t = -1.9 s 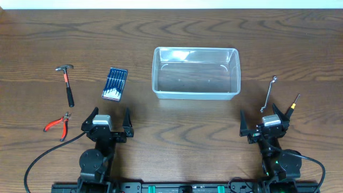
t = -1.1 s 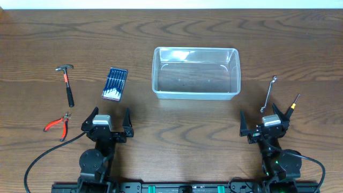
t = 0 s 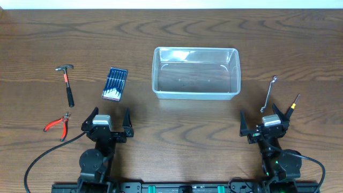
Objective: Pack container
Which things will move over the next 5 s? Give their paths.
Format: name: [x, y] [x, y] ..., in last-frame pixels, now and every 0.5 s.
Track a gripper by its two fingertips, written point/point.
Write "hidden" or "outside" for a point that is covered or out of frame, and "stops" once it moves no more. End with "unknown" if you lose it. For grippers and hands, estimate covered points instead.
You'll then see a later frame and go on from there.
robot's left gripper: [99, 109]/[127, 110] [96, 105]/[125, 105] [90, 96]/[121, 94] [91, 88]/[123, 86] [96, 89]/[126, 87] stops
robot's right gripper: [241, 111]/[271, 105] [241, 111]/[268, 107] [259, 98]/[287, 103] [263, 86]/[289, 99] [268, 91]/[292, 105] [261, 88]/[284, 98] [256, 89]/[279, 98] [255, 91]/[275, 100] [259, 94]/[270, 98] [262, 95]/[266, 97] [263, 96]/[263, 96]

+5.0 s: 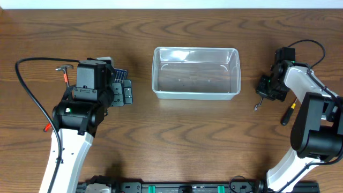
small silver wrench: [266, 93] [266, 95] [269, 51] [244, 63] [220, 75] [195, 87] stops
robot's left gripper: [98, 88]/[128, 86] [98, 88]/[128, 86] [98, 88]/[128, 87] [98, 90]/[128, 89] [98, 90]/[128, 89] [98, 90]/[128, 89] [97, 95]/[127, 94] [76, 70]/[106, 69] [97, 77]/[121, 81] [104, 81]/[126, 85] [105, 85]/[127, 88]
robot's right gripper: [263, 96]/[263, 96] [264, 99]/[264, 99] [264, 57]/[264, 57] [202, 64]/[202, 64] [196, 85]/[196, 85] [193, 97]/[195, 83] [201, 66]/[215, 46] [300, 44]/[332, 52] [310, 51]/[340, 64] stops

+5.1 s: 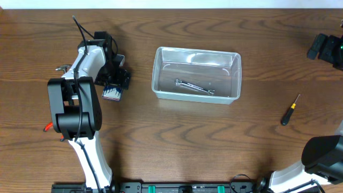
blue precision screwdriver set: [115, 84] [115, 84] [115, 85] [117, 67] [119, 49] [191, 57] [197, 74] [195, 77] stops
robot's left gripper: [105, 85]/[127, 88] [107, 86]/[125, 89] [108, 87]/[123, 90] [108, 89]/[123, 91] [113, 53]/[130, 56] [192, 46]/[199, 64] [190, 68]/[194, 83] [188, 68]/[194, 85] [184, 65]/[193, 86] [76, 23]/[109, 28] [48, 62]/[74, 53]
robot's right gripper: [309, 53]/[340, 65] [309, 53]/[340, 65] [309, 53]/[340, 64] [309, 53]/[340, 64] [309, 53]/[340, 64] [309, 54]/[340, 65] [309, 54]/[339, 65] [308, 55]/[339, 66] [308, 55]/[339, 66] [308, 56]/[339, 66] [306, 59]/[337, 70]

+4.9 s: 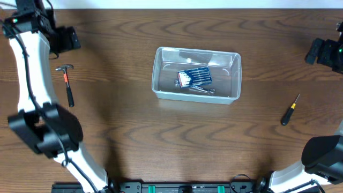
robot's left gripper: [47, 56]/[74, 47] [50, 72]/[71, 56] [59, 67]/[62, 44] [57, 72]/[60, 48] [61, 80]/[64, 57] [58, 79]/[62, 56] [62, 82]/[66, 61] [63, 82]/[67, 61] [64, 82]/[67, 61] [65, 83]/[68, 64] [66, 87]/[70, 69]
robot's right gripper: [307, 58]/[338, 69] [303, 65]/[334, 76] [299, 70]/[329, 80] [299, 70]/[329, 81] [298, 71]/[329, 82] [297, 74]/[328, 85] [297, 76]/[327, 87] [296, 78]/[327, 89] stops

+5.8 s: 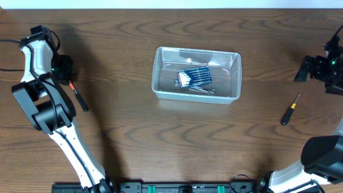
small claw hammer: [75, 92] [78, 92] [79, 92] [77, 95] [75, 98] [74, 100] [72, 100] [70, 102] [72, 100] [83, 87] [96, 66]
robot's left gripper: [68, 84]/[70, 74] [68, 83]/[70, 76] [68, 83]/[70, 77] [69, 83]/[70, 78] [69, 83]/[69, 80] [69, 83]/[69, 80] [69, 83]/[69, 81] [69, 84]/[70, 82] [76, 83]/[78, 81] [78, 68]/[79, 66] [109, 51]/[112, 51]

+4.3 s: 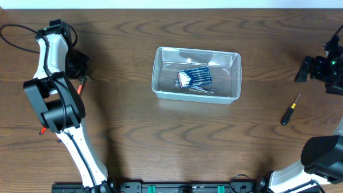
small claw hammer: [77, 96] [91, 75] [112, 74] [131, 92] stops
robot's left gripper: [81, 76]/[82, 75] [90, 57]/[92, 56] [147, 52]/[147, 52] [168, 59]/[169, 59] [161, 57]/[162, 57] [141, 56]/[141, 56] [121, 67]/[123, 67] [120, 81]/[140, 82] [126, 83]/[148, 90] [128, 83]/[149, 92] [132, 85]/[152, 94]
robot's right gripper: [296, 80]/[327, 91] [296, 80]/[327, 91] [297, 76]/[328, 86] stops

